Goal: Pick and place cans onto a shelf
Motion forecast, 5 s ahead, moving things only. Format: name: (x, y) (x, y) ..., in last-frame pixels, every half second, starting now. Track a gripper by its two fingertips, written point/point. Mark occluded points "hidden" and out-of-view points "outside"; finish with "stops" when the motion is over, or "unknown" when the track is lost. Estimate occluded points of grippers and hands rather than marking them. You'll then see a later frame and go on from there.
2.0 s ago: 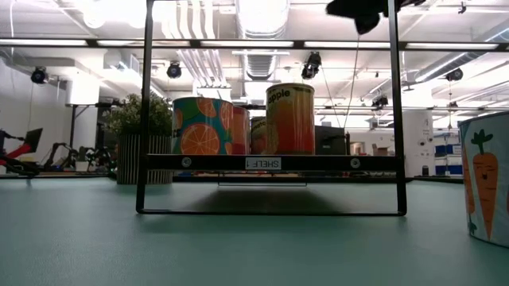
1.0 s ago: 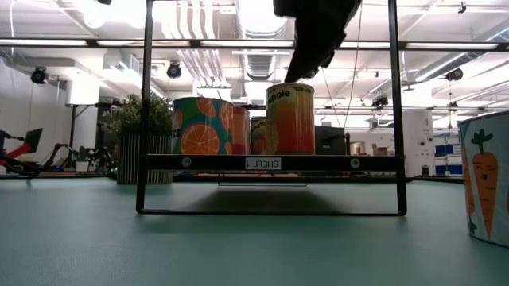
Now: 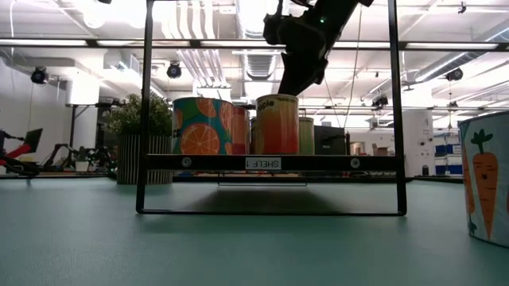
pineapple can: (277, 127) (274, 129) (271, 132) stops
robot's right gripper: (281, 111)/(282, 111) (278, 114)/(278, 114) (275, 115)/(275, 115) (273, 106)/(273, 106) (265, 109)/(265, 109) (264, 114)/(264, 114) (264, 116)/(264, 116) (264, 117)/(264, 117) (263, 114)/(263, 114) (264, 115)/(264, 115) (260, 104)/(260, 104)

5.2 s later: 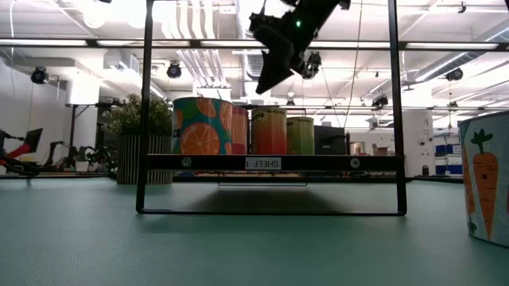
robot's right gripper: (259, 94)/(259, 94) (263, 17)/(263, 17) outside outside outside outside outside outside outside outside outside

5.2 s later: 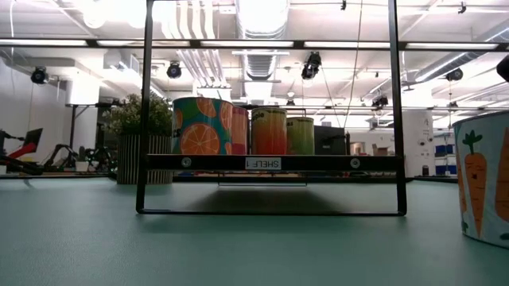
carrot-patterned can: (485, 178) (485, 179) (485, 179) (474, 180) (468, 180) (465, 180) (464, 180) (465, 181) (454, 182) (454, 183) (457, 176)
robot's left gripper: outside outside outside outside outside outside outside outside (312, 28)/(312, 28) (430, 92)/(430, 92) (443, 92)/(443, 92)
robot's right gripper: outside outside outside outside outside outside outside/(495, 155) outside/(487, 172) outside/(452, 171) outside/(434, 166) outside/(440, 151)

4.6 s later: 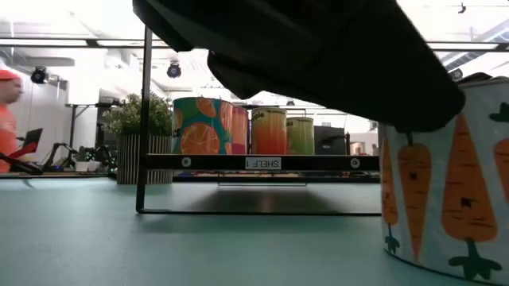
carrot-patterned can: (455, 183) (458, 175) (455, 174) (448, 172) (451, 171) (470, 123) hidden hidden hidden (344, 25) (340, 94)
robot's left gripper: (437, 87)/(438, 87) (443, 92)/(443, 92) (445, 93)/(445, 93) (428, 115)/(428, 115) (433, 113)/(433, 112) (428, 48)/(428, 48) outside outside outside outside outside
robot's right gripper: outside/(434, 167) outside/(436, 150) outside/(444, 157) outside/(416, 163) outside/(404, 153) outside/(441, 159) outside outside outside (343, 14)/(342, 30) (341, 83)/(340, 98)

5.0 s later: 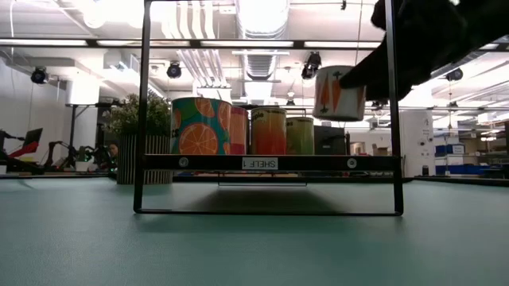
carrot-patterned can: (340, 94) (319, 121) (319, 124) (320, 128) (321, 130) (321, 130) (302, 128) (290, 126) stops
robot's right gripper: (341, 83)/(340, 98) (320, 110)/(317, 122) (320, 112)/(315, 125) (321, 112)/(315, 126) (332, 61)/(323, 86) (349, 70)/(348, 77) (346, 126)/(346, 126) (319, 99)/(319, 99) (285, 36)/(285, 36) outside outside

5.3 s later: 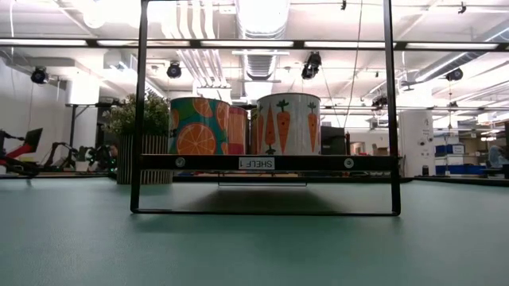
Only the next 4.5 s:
robot's right gripper: outside outside (343, 8)/(343, 8) (290, 3)/(290, 3) (279, 33)/(279, 33) (281, 46)/(281, 46) (290, 76)/(290, 76) (283, 83)/(283, 83) (277, 84)/(277, 84) (281, 97)/(281, 97)

